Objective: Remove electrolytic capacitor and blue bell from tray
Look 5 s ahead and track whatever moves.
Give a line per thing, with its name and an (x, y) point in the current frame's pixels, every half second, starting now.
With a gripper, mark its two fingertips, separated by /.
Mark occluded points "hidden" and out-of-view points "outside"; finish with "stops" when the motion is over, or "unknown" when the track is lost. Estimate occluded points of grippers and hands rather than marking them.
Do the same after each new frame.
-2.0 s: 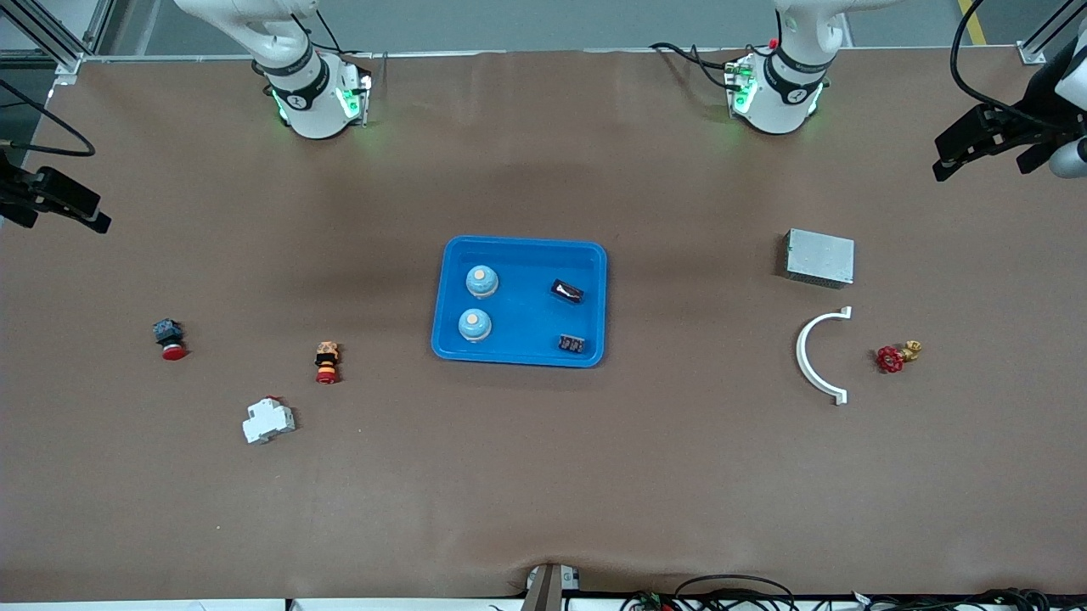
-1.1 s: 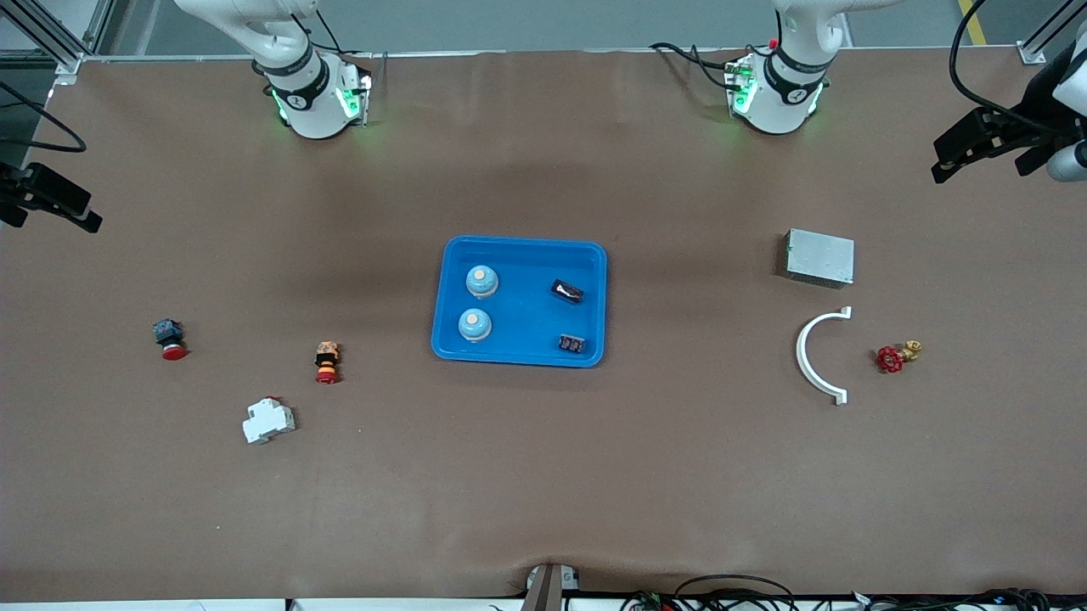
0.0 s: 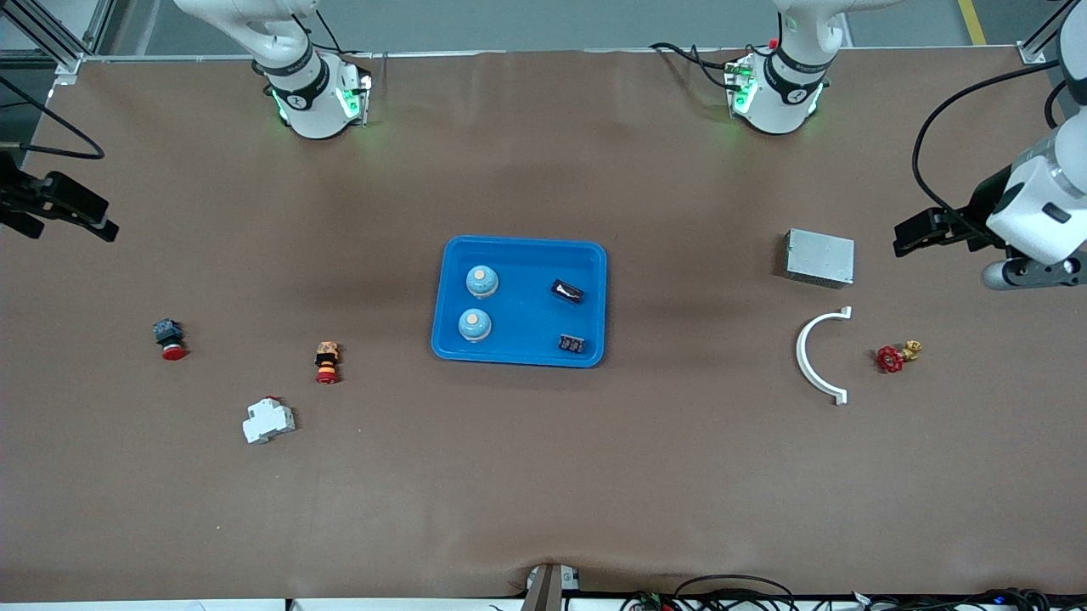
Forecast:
robot's left gripper: (898, 248)/(965, 241) (876, 261)/(936, 249) (857, 260)/(915, 247) (835, 256)/(888, 239) (804, 269)/(852, 249) (737, 274)/(780, 246) (659, 296)/(693, 261) (597, 316)/(622, 276) (574, 319)/(594, 282) (567, 313)/(583, 284) (570, 303)/(578, 290)
robot's right gripper: (47, 234)/(116, 237) (180, 259)/(245, 257) (330, 247)/(389, 251) (409, 240)/(460, 244) (431, 251)/(479, 256) (451, 266)/(496, 269) (458, 269)/(502, 272) (458, 279)/(501, 283) stops

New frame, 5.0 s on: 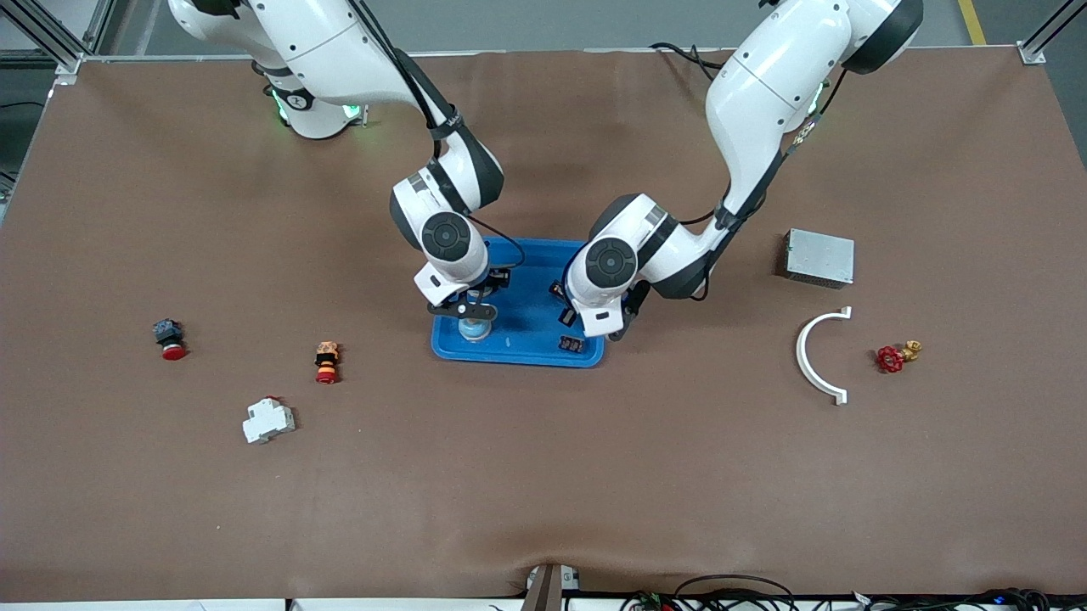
light blue bell: hidden hidden (282, 285) (249, 305) (200, 334) (179, 368) (178, 403) (180, 413) stops
black electrolytic capacitor: (566, 290) (581, 295) (645, 300) (720, 313) (791, 330) (835, 347) (853, 359) (842, 369) stops
robot's left gripper: (570, 303)/(577, 290) (577, 314)/(584, 300) (649, 309)/(657, 293) (745, 323)/(753, 309) (812, 337)/(823, 323) (847, 359)/(859, 348) (860, 364)/(880, 345) (845, 375)/(879, 342) (737, 366)/(763, 325) (628, 358)/(650, 319) (584, 357)/(601, 318)
robot's right gripper: (465, 280)/(494, 283) (455, 262)/(486, 262) (319, 273)/(356, 262) (185, 308)/(219, 288) (163, 347)/(193, 325) (166, 376)/(196, 354) (166, 421)/(198, 399) (164, 422)/(196, 401) (173, 426)/(203, 406) (173, 431)/(203, 411) (158, 438)/(202, 410)

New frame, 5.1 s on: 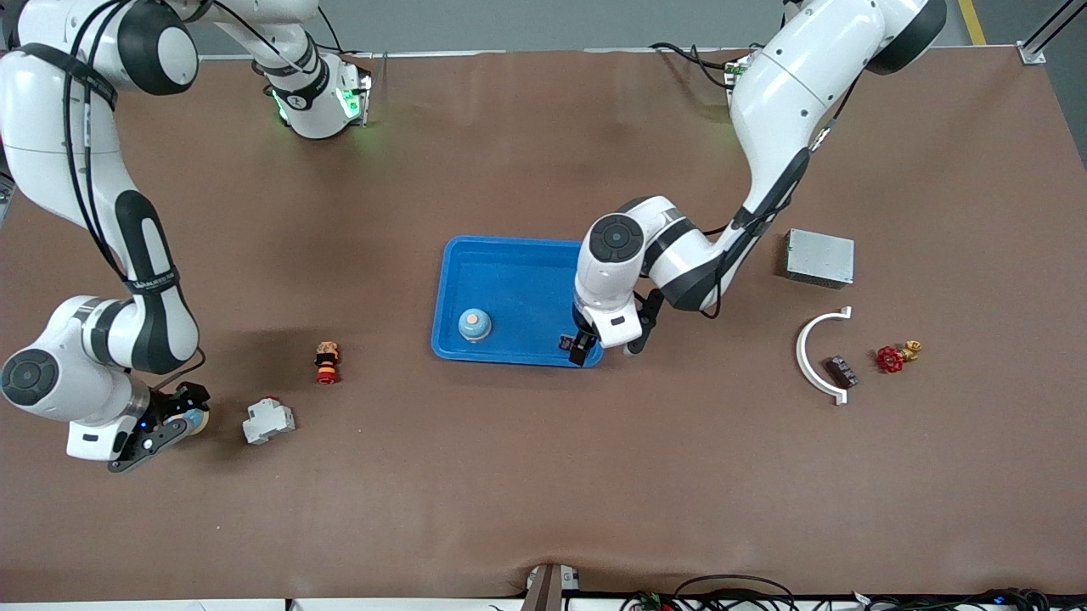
short black electrolytic capacitor: (572, 343) (572, 343) (572, 343) (572, 343) (577, 346) (593, 346) hidden hidden (764, 360) stops
robot's left gripper: (581, 355)/(597, 316) (573, 348)/(583, 314) (571, 348)/(581, 316) (574, 340)/(579, 324) (571, 358)/(575, 343) (617, 349)/(622, 332) (706, 343)/(714, 327) (768, 336)/(778, 322) (761, 348)/(771, 335) (765, 355)/(777, 343) (770, 374)/(802, 341)
robot's right gripper: (159, 436)/(203, 408) (193, 388)/(243, 373) (301, 351)/(353, 357) (391, 343)/(441, 352) (430, 337)/(477, 344) (441, 328)/(487, 334) (445, 321)/(490, 326) (446, 322)/(490, 327) (456, 322)/(499, 326) (455, 324)/(496, 328) (459, 322)/(488, 325)

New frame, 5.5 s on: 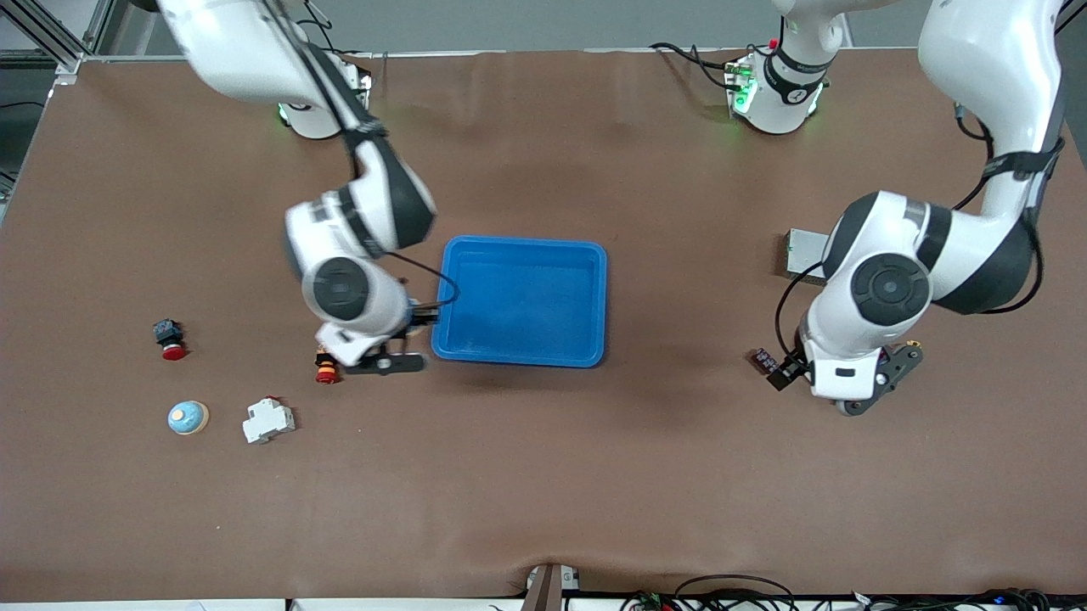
light blue bell: hidden (219, 333) (183, 339) (214, 335) (239, 341) (251, 344) stops
robot's left gripper: (785, 371)/(824, 334) (823, 355)/(877, 329) (912, 341)/(976, 325) (965, 305)/(1038, 291) (974, 260)/(1049, 246) (963, 220)/(1037, 213) (948, 212)/(1023, 208) (928, 198)/(1002, 193) (925, 196)/(999, 192) (918, 194)/(993, 191) (914, 195)/(988, 191)
robot's right gripper: (384, 321)/(418, 318) (191, 338)/(228, 326) (174, 343)/(207, 330) (201, 339)/(231, 327) (226, 346)/(256, 336) (239, 349)/(268, 339) (243, 351)/(272, 341) (245, 352)/(273, 342) (242, 353)/(275, 341) (232, 352)/(275, 339) (227, 323)/(277, 316)

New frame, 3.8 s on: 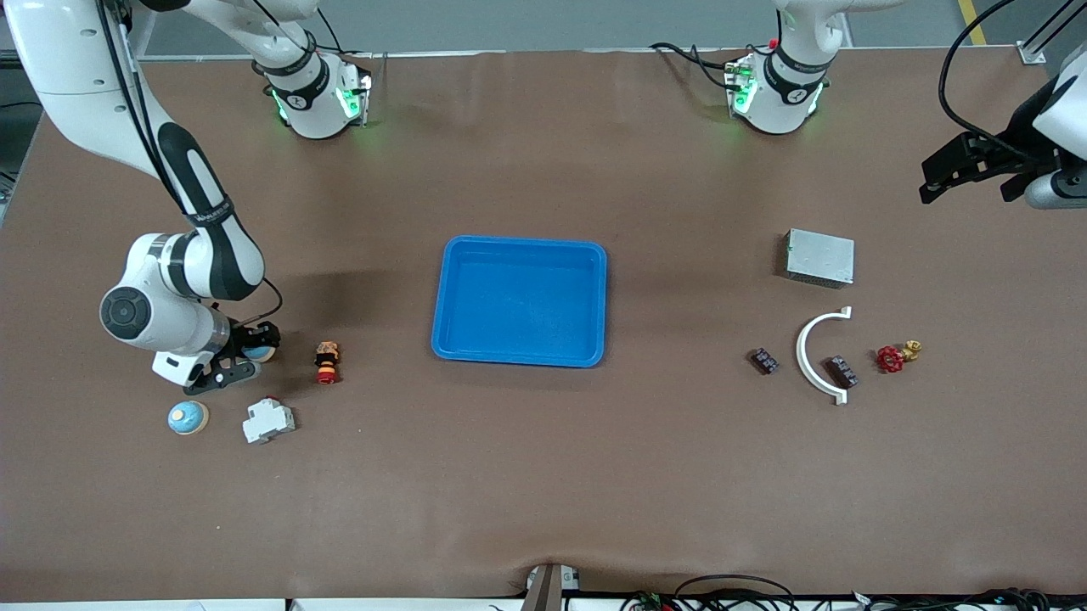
robot's right gripper: (245, 352)/(274, 342) (235, 355)/(277, 341) (231, 341)/(278, 332) (168, 287)/(225, 282) (55, 246)/(123, 247) (17, 188)/(89, 191) (54, 209)/(120, 218) (36, 222)/(106, 226) (31, 221)/(100, 224) (39, 223)/(107, 226) (40, 223)/(108, 226)

